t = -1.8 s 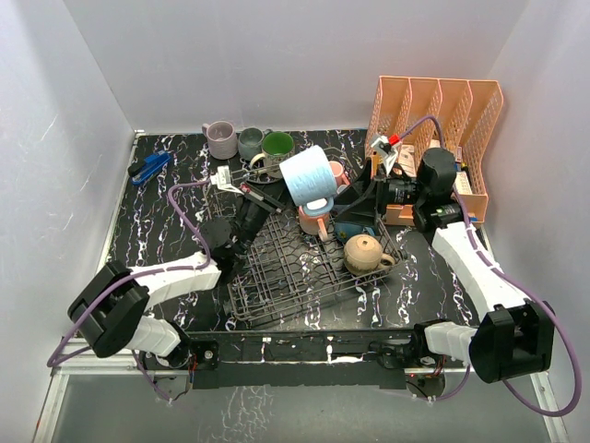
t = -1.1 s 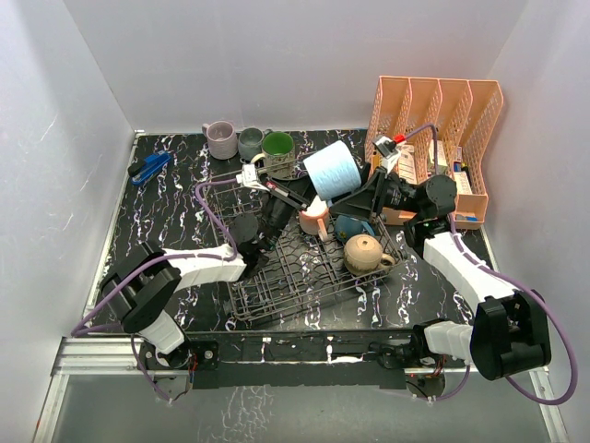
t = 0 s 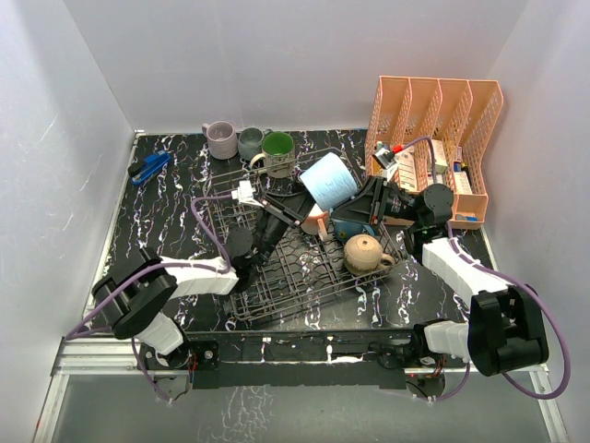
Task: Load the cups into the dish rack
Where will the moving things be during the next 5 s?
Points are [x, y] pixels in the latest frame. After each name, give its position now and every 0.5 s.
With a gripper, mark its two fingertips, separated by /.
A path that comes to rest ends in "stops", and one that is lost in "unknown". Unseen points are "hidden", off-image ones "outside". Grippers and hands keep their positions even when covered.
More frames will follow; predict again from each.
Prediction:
light blue mug: [329, 182] [327, 187] [322, 199] [308, 205] [272, 193] [258, 197] [248, 202] [253, 205] stops
robot's left gripper: [318, 190]/[320, 188] [288, 212]/[290, 210] [269, 230]/[279, 232] [259, 237]/[274, 240] [239, 230]/[257, 231] [227, 231]/[245, 232] [220, 231]/[238, 231] [220, 236]/[238, 237] [222, 240]/[240, 240] [237, 223]/[265, 227] [241, 175]/[271, 184]
robot's right gripper: [331, 212]/[330, 211] [331, 216]/[330, 214] [329, 225]/[330, 224] [315, 228]/[317, 226] [281, 213]/[283, 210] [268, 213]/[271, 210] [260, 209]/[263, 205] [265, 215]/[270, 209] [264, 220]/[272, 199] [314, 230]/[315, 201] [360, 229]/[367, 204]

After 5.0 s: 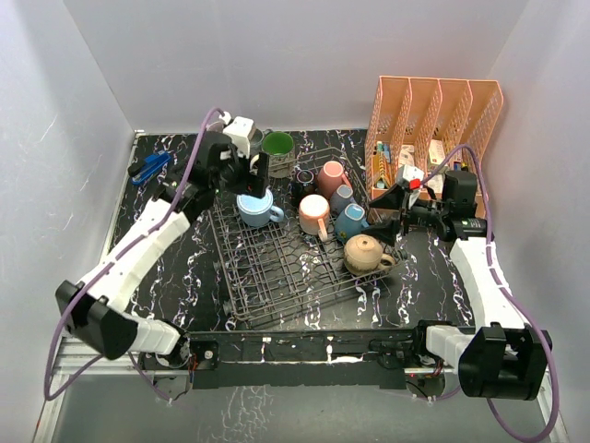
cream floral mug with green interior: [277, 154] [277, 154] [277, 154] [277, 154] [277, 154] [276, 151] [275, 151] [272, 140] [257, 137] [228, 154] [198, 199]
robot's left gripper: [239, 173]/[269, 182] [240, 155]/[266, 164] [248, 146]/[263, 151] [248, 150]/[260, 155] [252, 159]/[262, 162] [264, 163]/[267, 164] [262, 161]/[265, 162] [259, 141]/[262, 142] [253, 122]/[256, 124] [212, 150]/[217, 152] [169, 211]/[174, 210]

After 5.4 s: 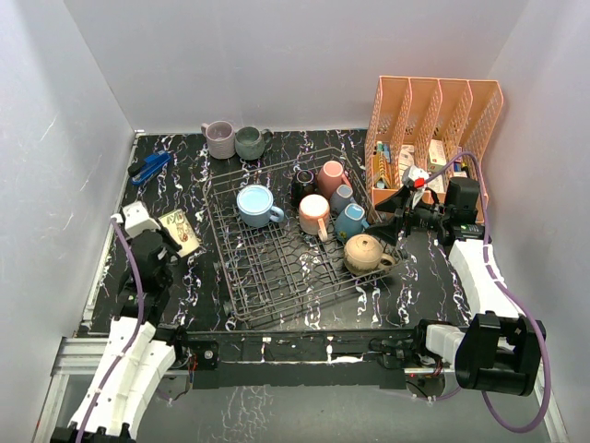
cream floral mug with green interior: [179, 234] [172, 230] [174, 233] [173, 240] [172, 238] [195, 224] [232, 226] [253, 238] [266, 245] [272, 248] [276, 252]
robot's left gripper: [159, 229]/[163, 227] [155, 227]/[159, 224] [157, 232]/[160, 229] [159, 240]/[163, 237] [150, 232]/[155, 229] [172, 206]/[177, 206] [221, 212]/[225, 213] [254, 226]/[258, 228] [261, 228]/[264, 231] [265, 233]/[268, 236] [274, 235]/[278, 238]
robot's right gripper: [365, 227]/[374, 207] [366, 228]/[375, 207] [365, 229]/[374, 210] [365, 230]/[374, 211] [365, 231]/[374, 211] [365, 232]/[374, 212] [365, 232]/[374, 212] [365, 231]/[373, 212] [344, 243]/[348, 223] stops

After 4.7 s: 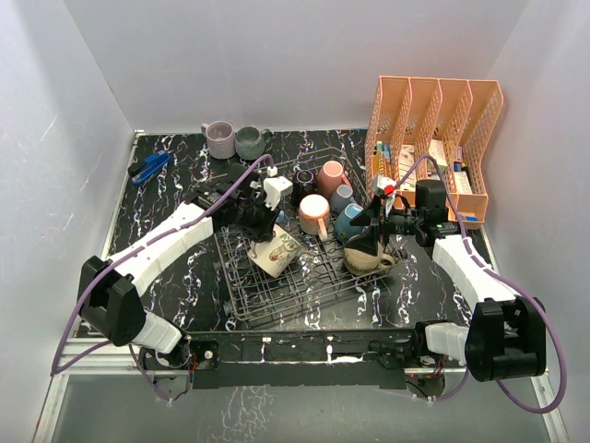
cream floral mug with green interior: [275, 250] [277, 253] [279, 254] [279, 257] [278, 260] [277, 262] [275, 260] [272, 259] [254, 246] [253, 248] [264, 255]
robot's left gripper: [269, 236]/[271, 239] [274, 234]/[282, 240] [270, 239]/[279, 245] [267, 250]/[274, 254] [261, 250]/[268, 254] [231, 242]/[241, 245] [198, 237]/[209, 238] [189, 240]/[200, 240] [193, 243]/[205, 243] [195, 242]/[207, 242] [207, 238]/[219, 238]
robot's right gripper: [344, 243]/[349, 222] [343, 248]/[346, 226] [312, 248]/[304, 213] [283, 251]/[273, 225] [275, 253]/[272, 245] [271, 254]/[267, 244] [260, 259]/[256, 250] [258, 256]/[255, 250] [245, 235]/[244, 229] [251, 234]/[251, 229] [280, 243]/[280, 236]

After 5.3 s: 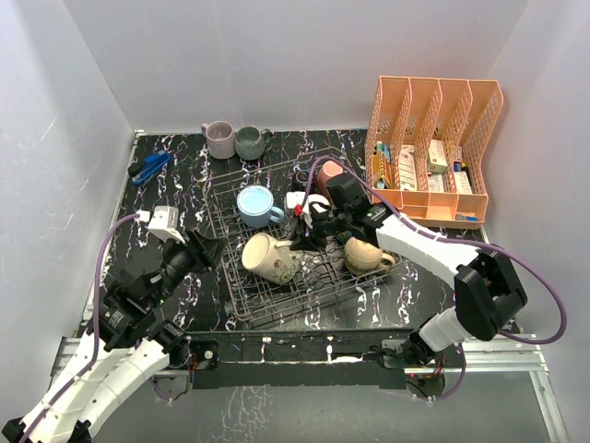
cream floral mug with green interior: [270, 258] [275, 259] [281, 260] [276, 261] [266, 252] [260, 238] [261, 230] stops
robot's left gripper: [215, 237]/[226, 238] [230, 243]/[242, 244] [235, 244]/[246, 245] [231, 242]/[242, 243] [224, 243]/[236, 244] [224, 243]/[235, 244] [220, 245]/[231, 245] [220, 244]/[232, 245] [223, 238]/[241, 239] [230, 197]/[257, 200] [209, 160]/[233, 152]
robot's right gripper: [289, 249]/[288, 242] [299, 259]/[299, 249] [302, 268]/[302, 254] [298, 262]/[298, 257] [285, 250]/[285, 245] [276, 236]/[276, 231] [281, 225]/[282, 220] [283, 227]/[285, 211] [299, 227]/[300, 198] [346, 235]/[351, 208] [361, 229]/[368, 204]

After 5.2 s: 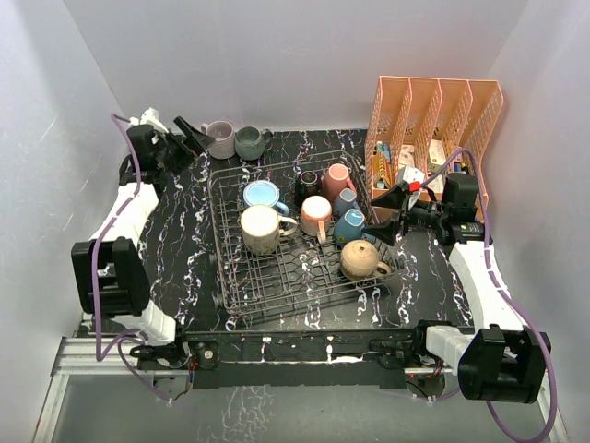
lilac mug: [220, 139] [220, 139] [220, 139] [220, 139] [221, 141] [218, 145] [208, 155] [187, 181] [179, 210] [182, 237] [184, 252]
robot's left gripper: [196, 156]/[214, 140] [190, 160]/[204, 136] [198, 154]/[214, 133] [204, 151]/[214, 138] [206, 146]/[211, 140] [204, 150]/[206, 148] [189, 157]/[192, 155] [160, 176]/[163, 174] [155, 207]/[157, 205] [164, 251]/[167, 249] [163, 260]/[165, 258]

